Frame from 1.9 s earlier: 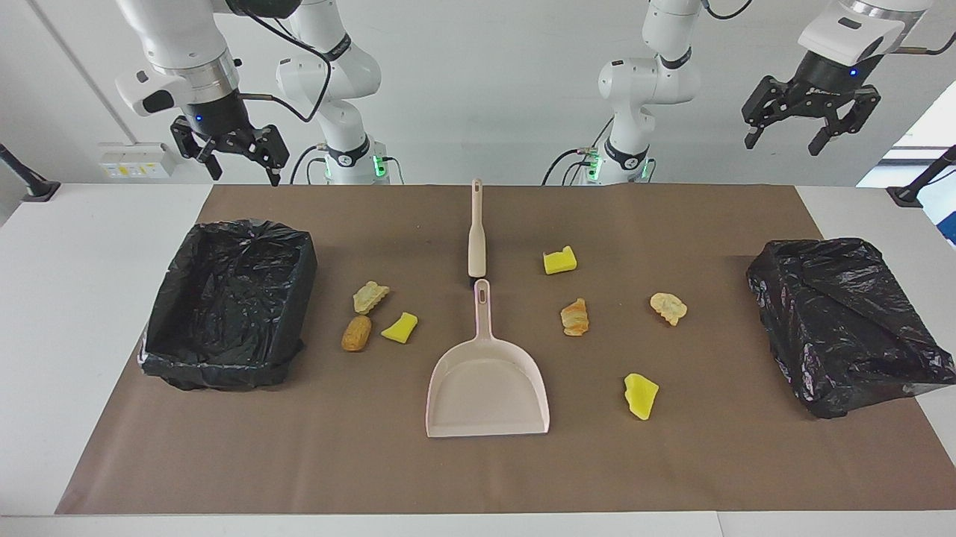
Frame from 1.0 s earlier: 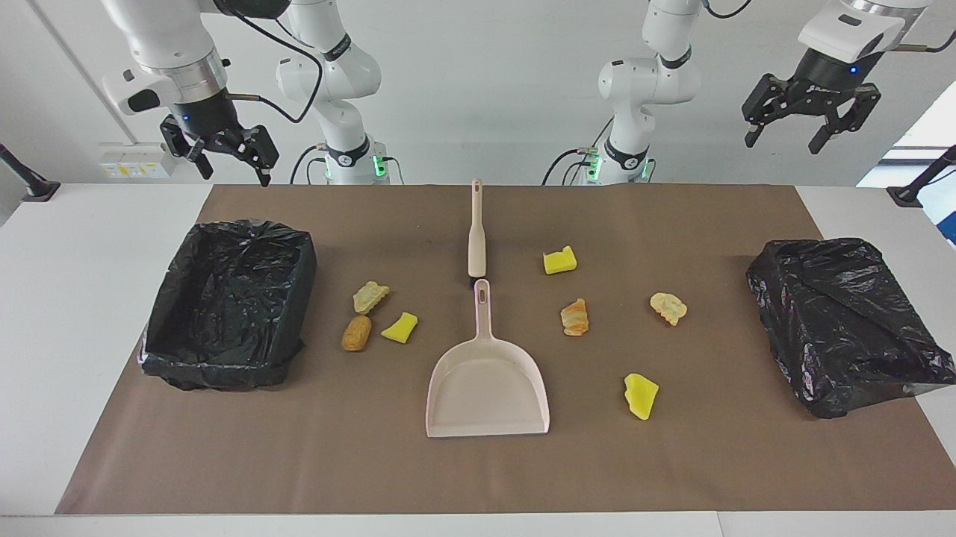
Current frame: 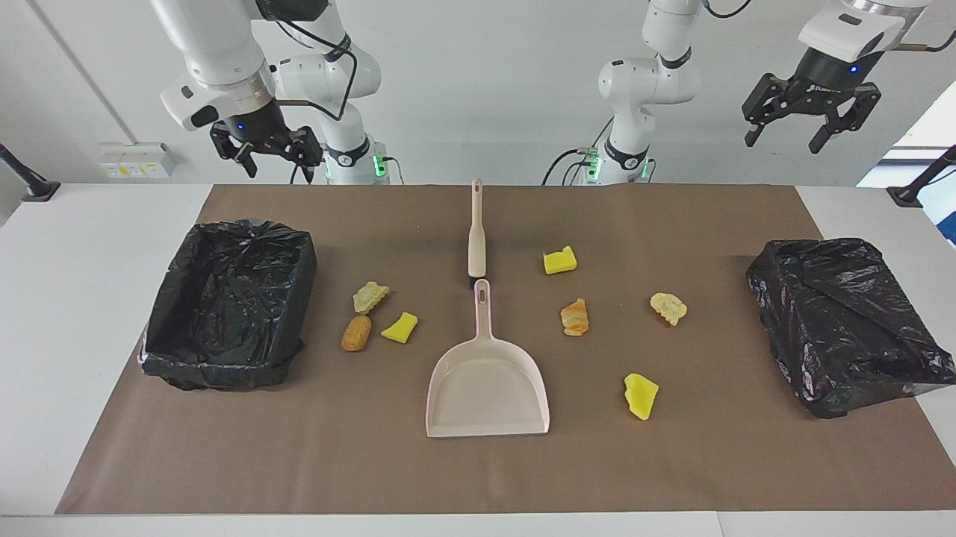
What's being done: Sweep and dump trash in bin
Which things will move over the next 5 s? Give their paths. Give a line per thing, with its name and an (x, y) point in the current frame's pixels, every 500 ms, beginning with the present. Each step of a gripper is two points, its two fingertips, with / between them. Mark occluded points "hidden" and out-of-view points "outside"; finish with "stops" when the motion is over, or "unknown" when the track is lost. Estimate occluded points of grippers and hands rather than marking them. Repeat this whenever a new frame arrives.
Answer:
pink dustpan: (487, 376) (487, 376) (487, 376) (487, 376) (487, 376) (487, 376) (487, 376) (487, 376) (479, 374) (479, 351) (482, 322)
beige hand brush: (476, 234) (476, 234) (476, 234) hidden hidden hidden hidden hidden (529, 240) (562, 259) (615, 281)
notched yellow sponge piece: (560, 261) (560, 261) (560, 261) (560, 261) (560, 261) (560, 261) (560, 261) (560, 261) (560, 261) (580, 266) (608, 270)
orange striped croissant: (574, 316) (574, 316) (574, 316) (574, 316) (574, 316) (574, 316) (574, 316) (574, 316) (574, 316) (576, 317) (592, 336)
robot's left gripper: (753, 142)/(813, 147) (745, 129)/(805, 135) (665, 161)/(720, 168) (542, 217)/(586, 222) (482, 223)/(519, 228) (468, 213)/(504, 219) (467, 214)/(499, 218) (481, 218)/(491, 219) (513, 212)/(523, 211) (553, 232)/(563, 231) (607, 251)/(617, 251)
robot's right gripper: (256, 174)/(308, 178) (302, 235)/(352, 242) (380, 288)/(428, 296) (433, 303)/(477, 308) (451, 308)/(494, 312) (450, 311)/(494, 314) (457, 316)/(499, 315) (461, 309)/(491, 308) (469, 307)/(483, 307) (442, 285)/(458, 280) (414, 271)/(424, 261)

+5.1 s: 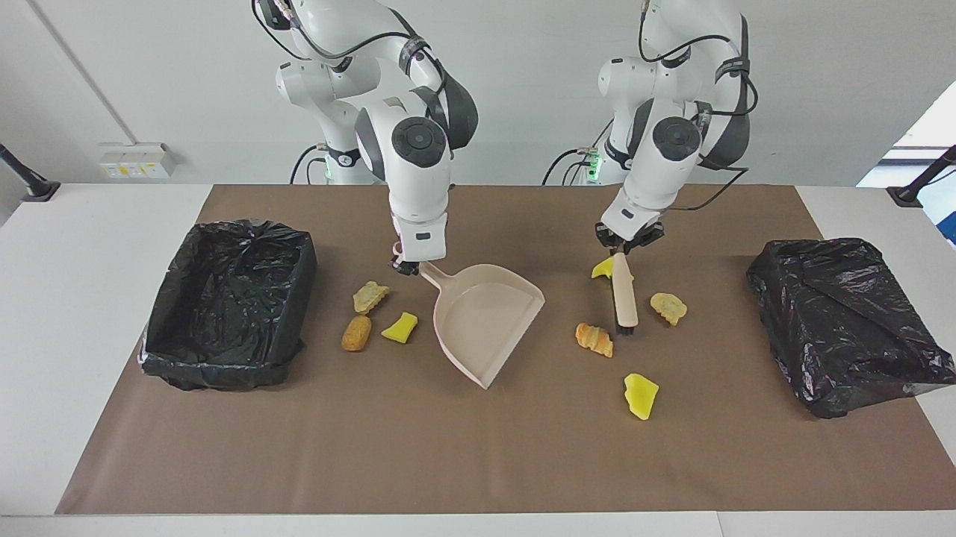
pink dustpan: (482, 318) (491, 304) (505, 300) (505, 300) (504, 300) (501, 302) (497, 303) (496, 305) (499, 301) stops
beige hand brush: (621, 283) (684, 272) (700, 264) (651, 258) (604, 260) (578, 279) (565, 287) (598, 318) (679, 387) (669, 391) (628, 354)
notched yellow sponge piece: (611, 270) (612, 271) (612, 272) (607, 271) (585, 275) (553, 291) (528, 296) (514, 299) (517, 295) stops
large yellow sponge piece: (641, 395) (641, 395) (641, 395) (641, 395) (641, 395) (641, 395) (641, 395) (641, 395) (641, 395) (637, 391) (607, 358)
orange striped croissant: (595, 339) (595, 339) (595, 339) (595, 339) (595, 339) (593, 341) (588, 348) (586, 352) (586, 352) (585, 352) (577, 349)
pale oval bread piece: (668, 307) (668, 307) (668, 307) (659, 307) (649, 305) (648, 301) (648, 301) (648, 301) (648, 301) (648, 301) hidden
robot's left gripper: (613, 252)/(624, 252) (674, 248)/(685, 247) (684, 245)/(694, 242) (630, 237)/(639, 233) (586, 241)/(595, 238) (558, 262)/(567, 260) (525, 255)/(536, 254) (584, 282)/(596, 282) (676, 349)/(689, 351) (674, 356)/(686, 360) (639, 323)/(650, 328)
robot's right gripper: (413, 271)/(423, 261) (424, 279)/(429, 267) (441, 278)/(445, 266) (444, 275)/(449, 264) (444, 275)/(448, 264) (434, 278)/(439, 267) (431, 278)/(437, 268) (433, 276)/(439, 266) (437, 271)/(443, 260) stops

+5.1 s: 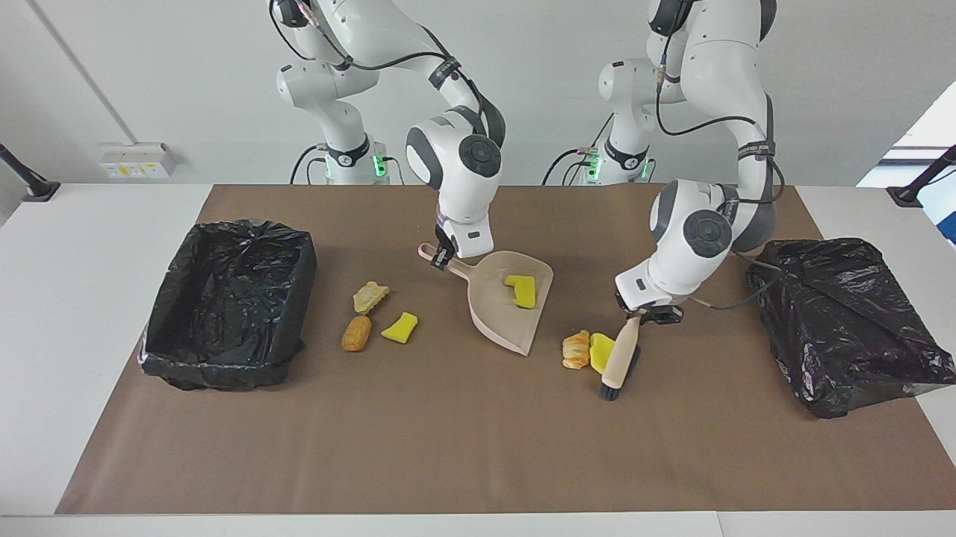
pink dustpan: (502, 297) (502, 297) (502, 297) (504, 291) (515, 278) (509, 279) (504, 281) (503, 283) (489, 286) (418, 279) (303, 254)
beige hand brush: (623, 349) (561, 296) (563, 279) (655, 270) (685, 277) (629, 270) (568, 255) (564, 248) (577, 239) (555, 221) (517, 204)
notched yellow sponge piece: (521, 289) (508, 280) (496, 279) (499, 275) (507, 263) (503, 266) (498, 267) (497, 269) (482, 271) (411, 261) (296, 236)
large yellow sponge piece: (603, 354) (529, 304) (511, 298) (517, 292) (528, 278) (522, 279) (518, 282) (516, 284) (501, 288) (428, 281) (313, 255)
orange striped croissant: (577, 349) (507, 323) (492, 316) (498, 310) (515, 297) (509, 300) (504, 303) (503, 305) (485, 308) (407, 301) (287, 280)
pale oval bread piece: hidden (648, 301) (648, 301) (648, 301) (645, 301) (608, 291) (548, 269) (530, 260) (519, 263) (454, 255) (344, 229)
robot's left gripper: (632, 318)/(643, 322) (573, 266)/(583, 271) (567, 247)/(578, 251) (653, 241)/(664, 241) (671, 255)/(681, 253) (621, 247)/(632, 246) (559, 225)/(569, 226) (554, 219)/(564, 220) (577, 207)/(587, 207) (542, 193)/(552, 192) (506, 179)/(515, 179)
robot's right gripper: (440, 268)/(446, 257) (440, 267)/(446, 257) (440, 267)/(445, 257) (441, 270)/(446, 259) (457, 263)/(459, 252) (448, 267)/(450, 256) (443, 269)/(445, 258) (442, 269)/(445, 258) (431, 270)/(435, 259) (363, 254)/(370, 242) (223, 227)/(233, 213)

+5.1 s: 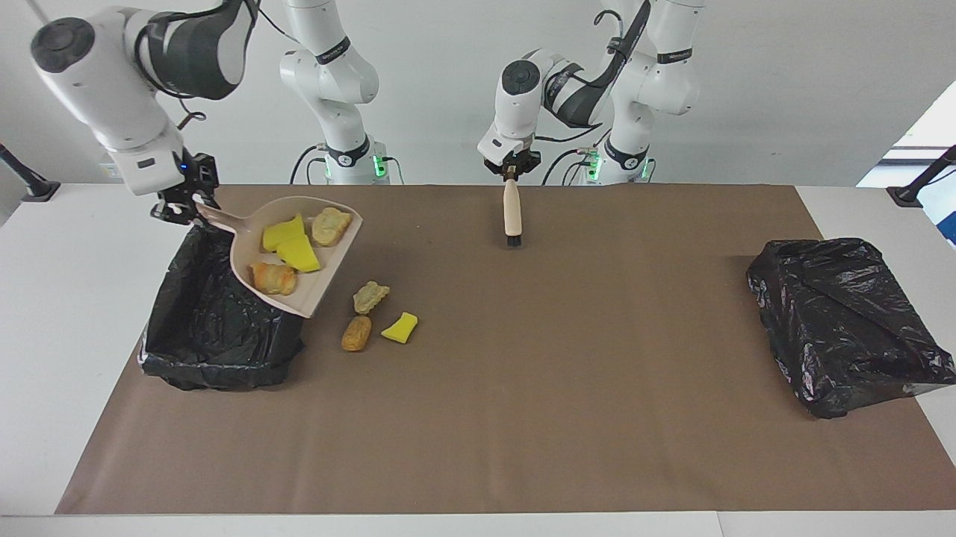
pink dustpan: (288, 251) (208, 245) (149, 250) (138, 255) (133, 252) (193, 256) (259, 261) (360, 289) (440, 330) (507, 352) (515, 356)
notched yellow sponge piece: (282, 233) (207, 227) (154, 231) (182, 250) (204, 286) hidden hidden (205, 288) stops
large yellow sponge piece: (299, 252) (221, 248) (167, 255) (213, 274) (232, 280) hidden hidden (233, 280) stops
orange striped croissant: (272, 277) (195, 271) (142, 276) (207, 299) (233, 304) hidden hidden (235, 304) stops
pale oval bread piece: (330, 225) (254, 224) (203, 234) (228, 253) (232, 258) hidden hidden (232, 258) stops
robot's left gripper: (504, 179)/(513, 179) (503, 181)/(512, 181) (499, 186)/(516, 185) (501, 203)/(537, 205) (576, 207)/(622, 212) (669, 182)/(722, 188) (690, 183)/(743, 188) (706, 177)/(759, 180) (712, 170)/(766, 175) stops
robot's right gripper: (206, 223)/(215, 210) (105, 206)/(117, 194) (56, 205)/(69, 193) (50, 212)/(61, 199) (43, 212)/(53, 198) (56, 166)/(72, 156) (217, 183)/(235, 178) (352, 213)/(369, 212) (450, 265)/(465, 266) (507, 284)/(521, 284) (507, 292)/(521, 292)

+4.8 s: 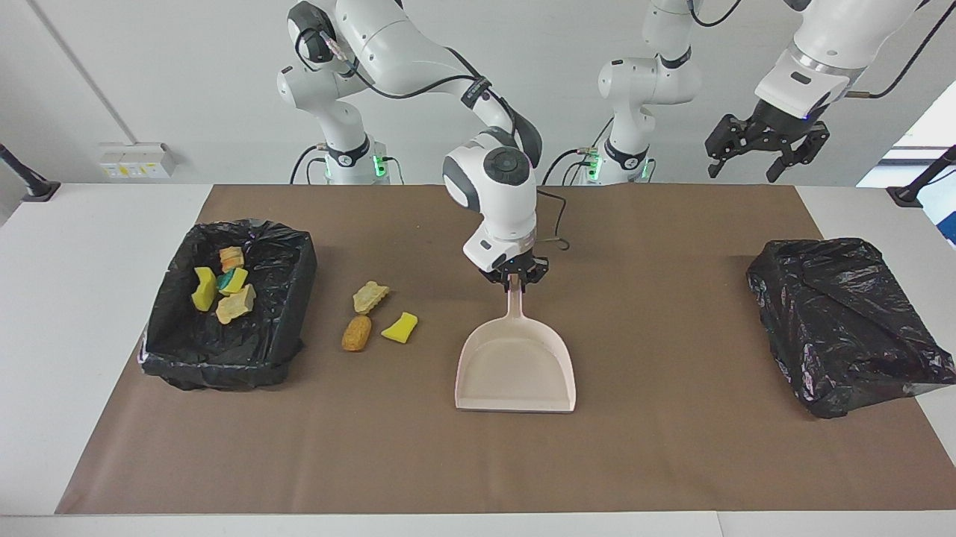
pink dustpan: (515, 355) (515, 358) (515, 358) (515, 358) (515, 358) (515, 358) (515, 358) (515, 358) (503, 358) (520, 351) (553, 343)
beige hand brush: hidden hidden hidden hidden (502, 201) (502, 201) (502, 201) (502, 201) (500, 201) (483, 207) (432, 229)
robot's left gripper: (716, 174)/(770, 177) (717, 178)/(772, 181) (717, 176)/(772, 180) (716, 176)/(771, 180) (658, 210)/(713, 218) (562, 267)/(611, 278) (506, 298)/(547, 308) (493, 298)/(531, 308) (505, 303)/(519, 306) (541, 292)/(555, 298) (602, 295)/(613, 306)
robot's right gripper: (508, 290)/(522, 290) (506, 293)/(521, 293) (482, 297)/(522, 295) (437, 253)/(482, 254) (475, 189)/(517, 189) (490, 179)/(525, 180) (488, 161)/(521, 161) (485, 164)/(518, 163) (496, 168)/(508, 168) (487, 172)/(497, 173) (433, 184)/(443, 186)

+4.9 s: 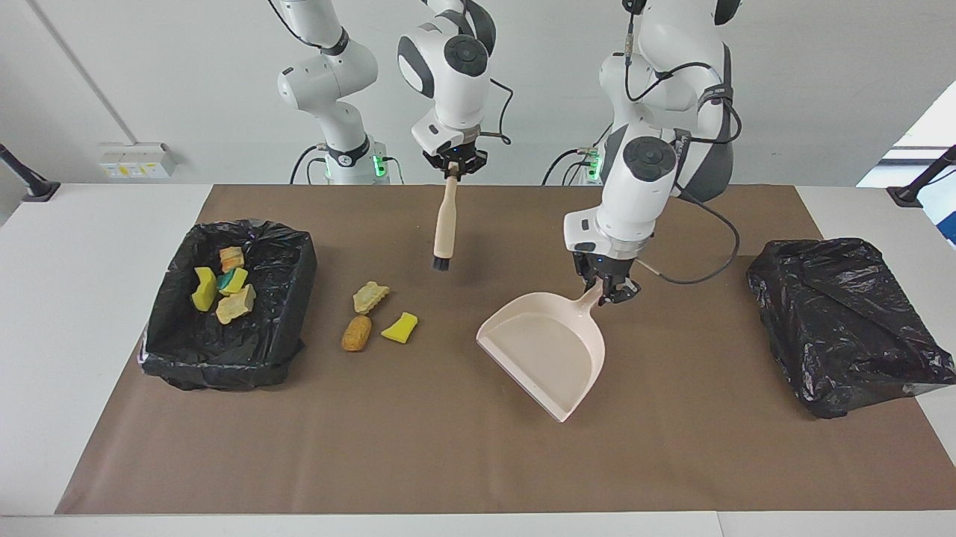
pink dustpan: (548, 346) (572, 331) (550, 312) (541, 303) (542, 298) stops
beige hand brush: (445, 221) (375, 262) (343, 277) (365, 285) (424, 275) (368, 279) (382, 286) (435, 281) (491, 269) (513, 261) (477, 255)
pale ridged pastry piece: (370, 297) (370, 297) (372, 297) (382, 295) (438, 285) (448, 285) (447, 284) (467, 276) (492, 262) (502, 262) (512, 263)
brown bread roll: (356, 333) (356, 333) (356, 333) (358, 334) (379, 323) (383, 318) (408, 311) (457, 298) (524, 281) (541, 278) (540, 278)
small yellow sponge wedge: (399, 328) (399, 328) (399, 328) (401, 328) (451, 316) (462, 313) (462, 313) (486, 310) (535, 306) (546, 305) (545, 303)
robot's left gripper: (590, 293)/(602, 303) (630, 299)/(637, 312) (605, 288)/(609, 301) (593, 280)/(596, 292) (593, 276)/(596, 288) stops
robot's right gripper: (447, 177)/(458, 178) (366, 216)/(378, 217) (328, 228)/(339, 229) (355, 241)/(366, 241) (419, 234)/(429, 232) (356, 230)/(367, 230) (352, 248)/(363, 248) (429, 243)/(439, 241) (477, 233)/(487, 230) (498, 224)/(508, 221) (463, 207)/(474, 205)

